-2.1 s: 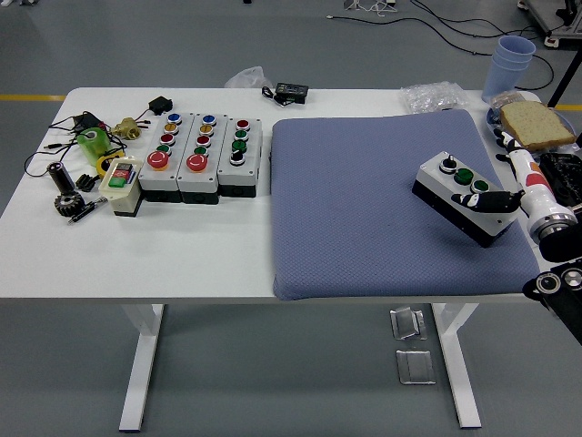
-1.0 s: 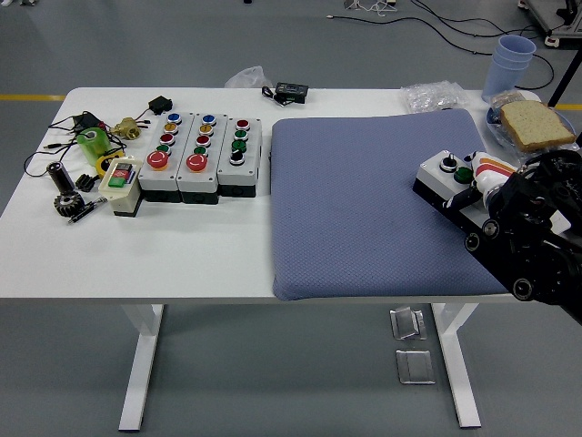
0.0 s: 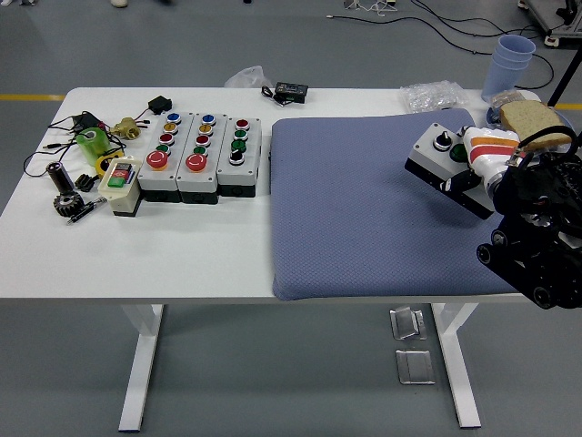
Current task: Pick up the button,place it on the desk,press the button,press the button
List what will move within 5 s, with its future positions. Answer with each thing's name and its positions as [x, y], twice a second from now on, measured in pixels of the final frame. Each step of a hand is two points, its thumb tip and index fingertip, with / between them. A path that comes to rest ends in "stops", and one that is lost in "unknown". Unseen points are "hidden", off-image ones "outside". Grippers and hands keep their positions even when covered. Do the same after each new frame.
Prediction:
grey four-button control box: [457, 170] [375, 185] [363, 221] [377, 222] stops
white and black robot hand: [442, 188]/[459, 133] [369, 211]/[356, 149] [363, 245]/[336, 190] [374, 246]/[350, 191] [371, 245]/[345, 184] [407, 234]/[382, 178] [471, 219]/[451, 176] [446, 239]/[422, 198] [434, 239]/[414, 199] stops

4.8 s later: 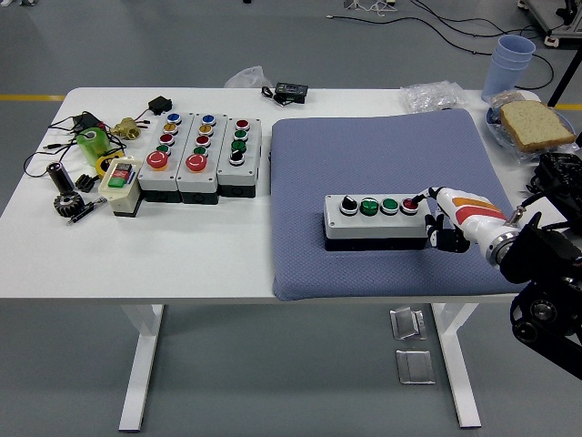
white and black robot hand: [432, 242]/[412, 200] [433, 241]/[413, 200] [432, 249]/[413, 208] [413, 229]/[393, 186] [409, 241]/[391, 197] [406, 249]/[390, 205] [434, 211]/[419, 165] [497, 169]/[488, 121] [534, 168]/[542, 126] [541, 184]/[554, 151] [550, 199]/[554, 179]

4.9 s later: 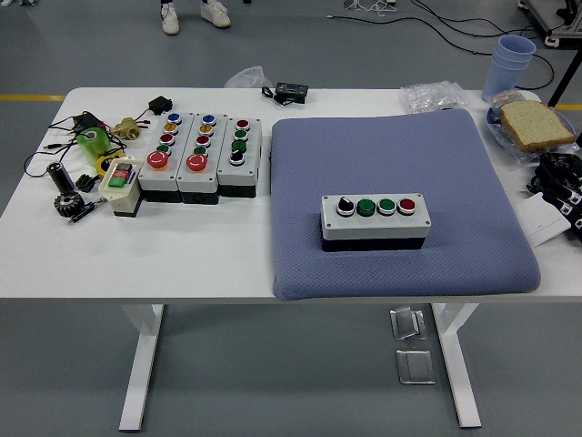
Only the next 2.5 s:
white and black robot hand: [549, 198]/[556, 177] [555, 206]/[548, 189] [552, 197]/[559, 172] [551, 191]/[566, 160] [555, 191]/[570, 161] [558, 192]/[573, 164]

